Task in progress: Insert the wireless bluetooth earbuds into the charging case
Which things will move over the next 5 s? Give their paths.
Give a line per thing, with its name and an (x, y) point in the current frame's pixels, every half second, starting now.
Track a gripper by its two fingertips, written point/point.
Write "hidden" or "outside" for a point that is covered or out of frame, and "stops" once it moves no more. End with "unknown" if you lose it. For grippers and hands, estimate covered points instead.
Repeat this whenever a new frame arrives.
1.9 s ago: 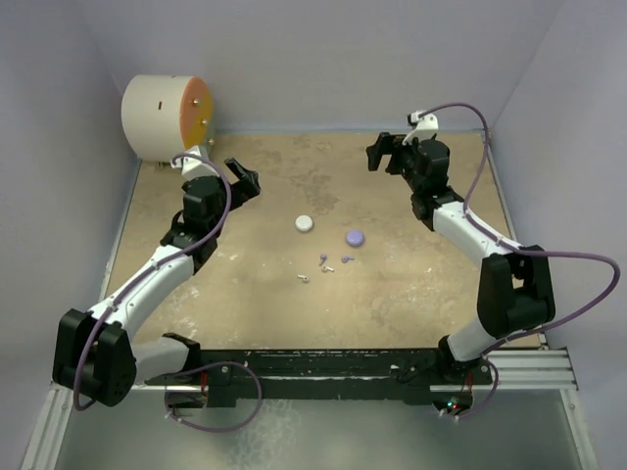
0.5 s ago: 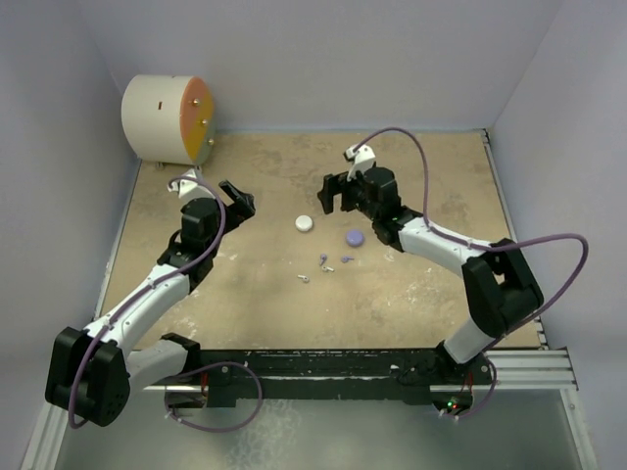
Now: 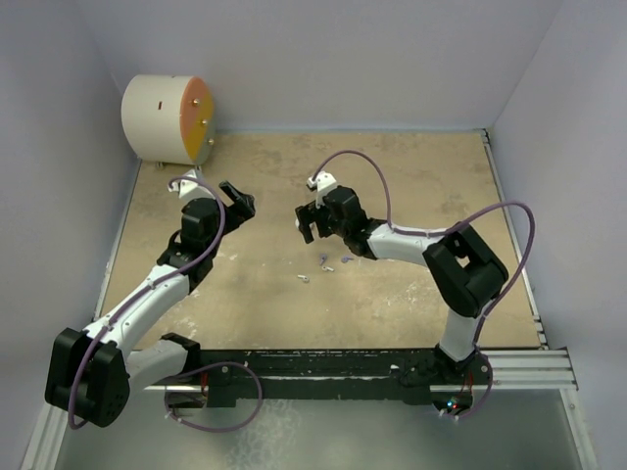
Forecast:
white charging case: (304, 223) (304, 223) (304, 223) hidden hidden hidden (282, 211) stops
robot's left gripper: (226, 210)/(250, 197) (227, 211)/(250, 198) (227, 214)/(249, 201) (225, 216)/(247, 203) (225, 216)/(246, 203) (232, 215)/(250, 204) (251, 217)/(267, 206) (256, 212)/(266, 202) (265, 206)/(270, 198) (270, 208)/(274, 202) (274, 207)/(277, 202)
robot's right gripper: (300, 227)/(326, 212) (296, 230)/(320, 215) (298, 231)/(317, 218) (298, 229)/(314, 218) (298, 227)/(311, 218) (291, 221)/(302, 209) (280, 221)/(288, 206) (275, 222)/(283, 206) stops

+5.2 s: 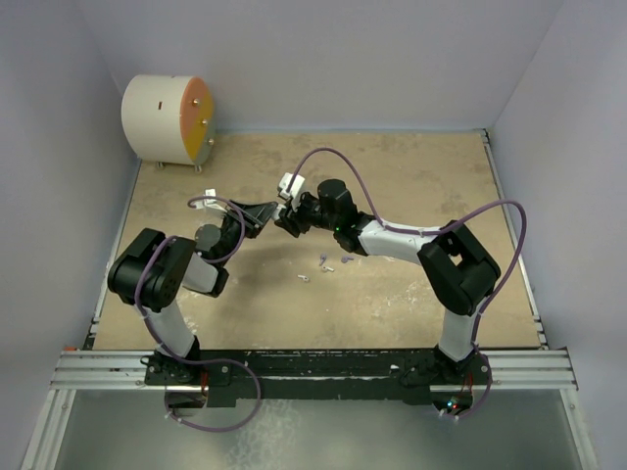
white charging case: (278, 211) (278, 211) (278, 211) (281, 204) (284, 196) (290, 198) (292, 199) (290, 199) stops
robot's left gripper: (274, 207)/(276, 203) (275, 207)/(277, 203) (276, 206)/(277, 204) (280, 195)/(281, 193) (278, 191)/(280, 188) (287, 194)/(288, 191) (287, 194)/(289, 191) (286, 194)/(288, 191) (287, 191)/(289, 188) stops
robot's right gripper: (275, 222)/(283, 207) (275, 222)/(283, 207) (275, 221)/(282, 206) (277, 221)/(295, 192) (310, 187)/(338, 169) (304, 189)/(332, 173) (295, 203)/(321, 187) stops

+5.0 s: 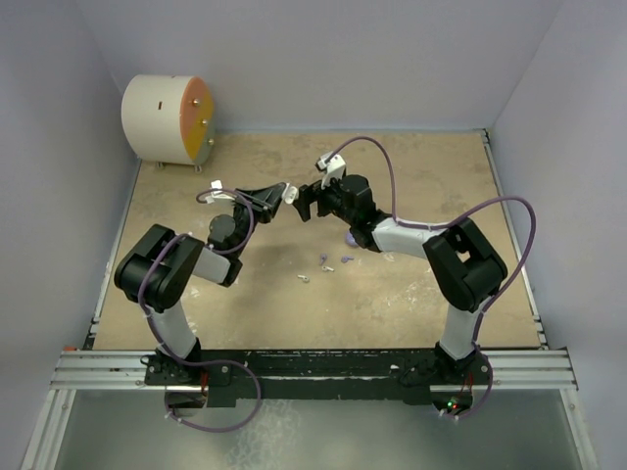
white charging case: (290, 194) (277, 191) (274, 208) (273, 210) (273, 210) (273, 210) (273, 211) (271, 212) (268, 212) stops
white earbud: (304, 278) (304, 278) (304, 278) (304, 278) (304, 278) (304, 278) (304, 278) hidden hidden hidden (313, 258)
robot's left gripper: (284, 187)/(284, 184) (272, 184)/(272, 180) (269, 202)/(269, 198) (268, 204)/(267, 200) (268, 204)/(268, 200) (268, 204)/(268, 200) (268, 206)/(267, 202) (265, 207)/(265, 203) (262, 207)/(262, 203) stops
robot's right gripper: (293, 202)/(318, 187) (300, 211)/(325, 199) (310, 254)/(322, 248) (314, 269)/(325, 263) (320, 270)/(332, 265) (319, 269)/(331, 263) (296, 280)/(310, 271) (299, 289)/(313, 281) (297, 281)/(305, 276) (309, 253)/(316, 250) (309, 234)/(321, 229)

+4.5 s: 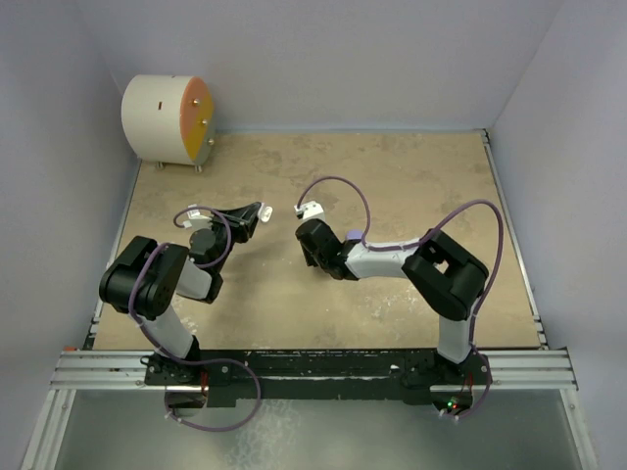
robot's right gripper: (309, 251)/(317, 248) (308, 234)/(322, 228) (315, 232)/(330, 226) (313, 262)/(325, 255) (318, 271)/(329, 264) (316, 271)/(327, 265) (319, 267)/(330, 262) (322, 264)/(332, 259) (322, 264)/(332, 260) stops

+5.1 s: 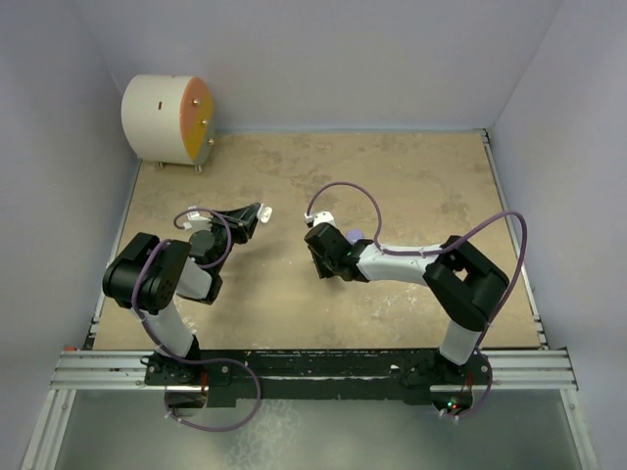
white charging case: (265, 213) (265, 213) (265, 212) (265, 204) (267, 197) (275, 196) (282, 195) (285, 198) stops
white earbud: hidden hidden hidden hidden (301, 185) (300, 200) (300, 211) (297, 201) (295, 192) stops
robot's left gripper: (259, 208)/(258, 204) (259, 208)/(258, 204) (259, 208)/(258, 204) (260, 207)/(259, 203) (262, 192)/(261, 188) (271, 191)/(271, 186) (278, 191)/(277, 186) (281, 195)/(280, 190) (285, 196)/(283, 192) stops
robot's right gripper: (321, 267)/(329, 264) (321, 267)/(327, 265) (325, 266)/(326, 266) (306, 204)/(307, 204) (302, 178)/(303, 178) (297, 207)/(297, 206) (299, 210)/(300, 209) (297, 197)/(298, 196) (294, 190)/(294, 189) stops

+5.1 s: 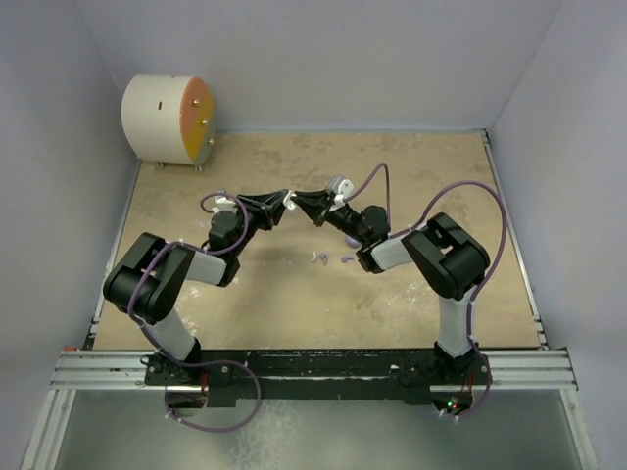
robot's right gripper: (293, 194)/(293, 193) (293, 194)/(293, 193) (295, 196)/(295, 195) (296, 199)/(300, 193) (305, 200)/(317, 187) (317, 177)/(336, 158) (299, 164)/(322, 146) (290, 182)/(317, 159) (287, 192)/(313, 169) stops

